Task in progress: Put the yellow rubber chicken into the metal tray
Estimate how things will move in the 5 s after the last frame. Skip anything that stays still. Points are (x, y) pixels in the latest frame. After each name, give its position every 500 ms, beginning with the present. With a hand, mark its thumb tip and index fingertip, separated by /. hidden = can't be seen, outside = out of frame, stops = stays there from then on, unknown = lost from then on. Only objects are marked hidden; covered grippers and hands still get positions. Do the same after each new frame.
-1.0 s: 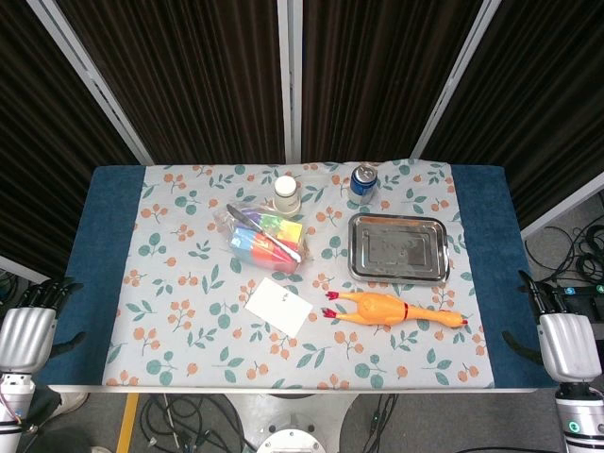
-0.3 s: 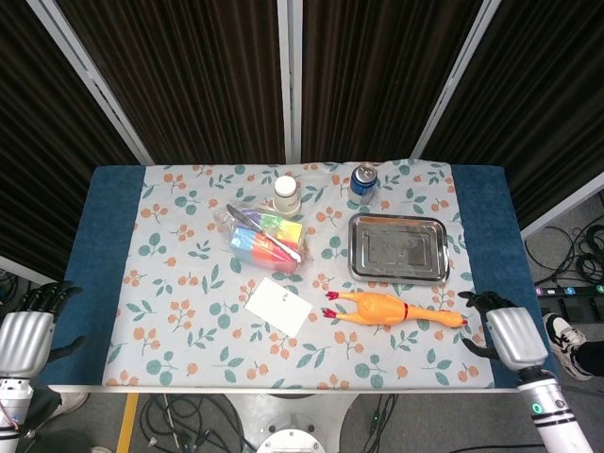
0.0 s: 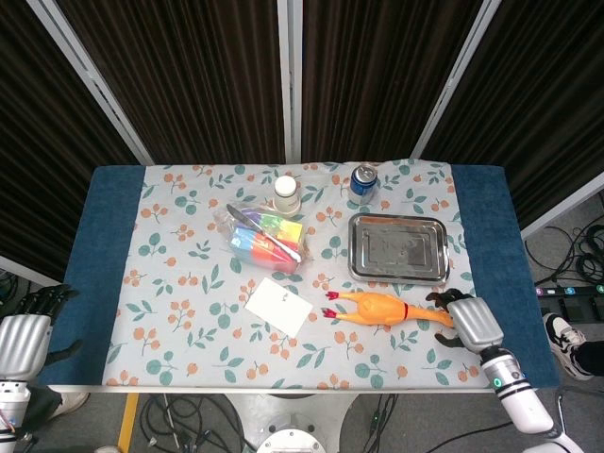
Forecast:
yellow rubber chicken: (391, 310) (391, 310) (380, 302) (333, 284) (287, 277) (260, 274) (255, 274) (251, 277) (251, 280) (254, 273) (253, 270)
left robot hand: (81, 341)/(79, 293) (80, 342)/(77, 293) (84, 330)/(78, 280) (142, 304)/(141, 247) (206, 312)/(228, 252) (223, 322)/(240, 265) (231, 311)/(243, 264) (233, 299)/(236, 264) (231, 294)/(233, 260) (234, 302)/(243, 249) (238, 305)/(253, 254)
right robot hand: (435, 335)/(427, 298) (412, 321)/(407, 301) (405, 309)/(396, 290) (357, 284)/(342, 266) (291, 278)/(280, 264) (262, 276)/(249, 262) (253, 278)/(241, 265) (248, 285)/(236, 275) (246, 291)/(235, 282) (251, 280)/(240, 268) (248, 277)/(237, 266)

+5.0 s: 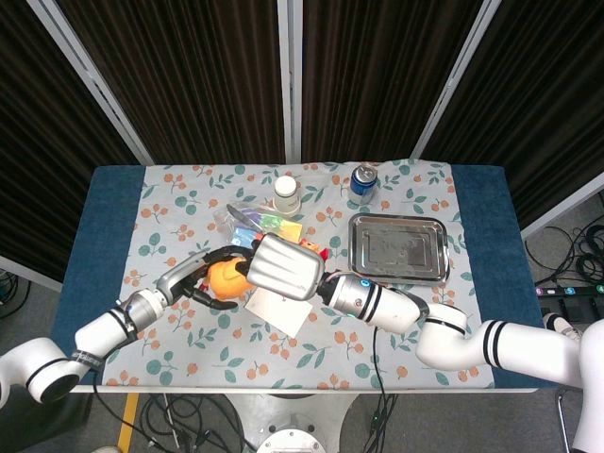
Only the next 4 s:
yellow rubber chicken: (253, 270) (248, 275) (249, 275) (268, 267) (340, 248) (404, 239) (416, 236) (408, 259) (410, 257)
left robot hand: (238, 305)/(253, 254) (234, 288)/(236, 258) (235, 283)/(231, 258) (219, 288)/(223, 235) (186, 286)/(189, 223) (170, 287)/(167, 226) (167, 289)/(162, 227) (165, 289)/(160, 227) (152, 286)/(145, 225)
right robot hand: (248, 277)/(237, 266) (246, 288)/(235, 280) (248, 288)/(238, 280) (275, 277)/(264, 266) (363, 260)/(358, 244) (428, 254)/(429, 238) (438, 252)/(440, 239) (424, 273)/(431, 255) (439, 269)/(446, 217)

